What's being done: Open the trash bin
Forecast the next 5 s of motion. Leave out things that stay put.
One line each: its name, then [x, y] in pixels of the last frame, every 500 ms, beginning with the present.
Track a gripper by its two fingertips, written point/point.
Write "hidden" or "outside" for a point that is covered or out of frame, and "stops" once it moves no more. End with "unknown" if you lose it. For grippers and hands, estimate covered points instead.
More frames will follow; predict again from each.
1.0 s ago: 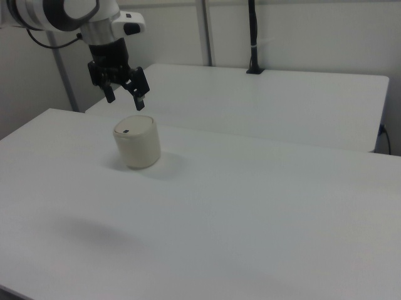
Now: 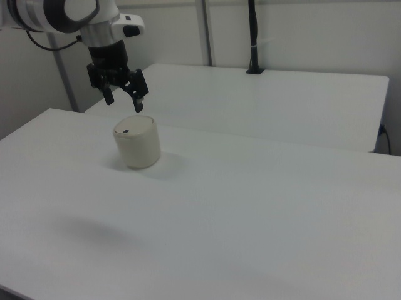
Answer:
small cream trash bin lid: [133, 125] [133, 125] [133, 125] [133, 125] [133, 125] [133, 126] [133, 126] [134, 121] [136, 111] [137, 105] [137, 105]
gripper: [140, 110]/[113, 103] [136, 114]/[109, 109] [128, 113]/[120, 112] [127, 115]/[127, 115] [127, 124]/[127, 124] [129, 128]/[128, 128] [128, 128]/[128, 128] [128, 125]/[128, 125] [122, 101]/[120, 99] [114, 101]/[100, 91] [117, 105]/[99, 92]

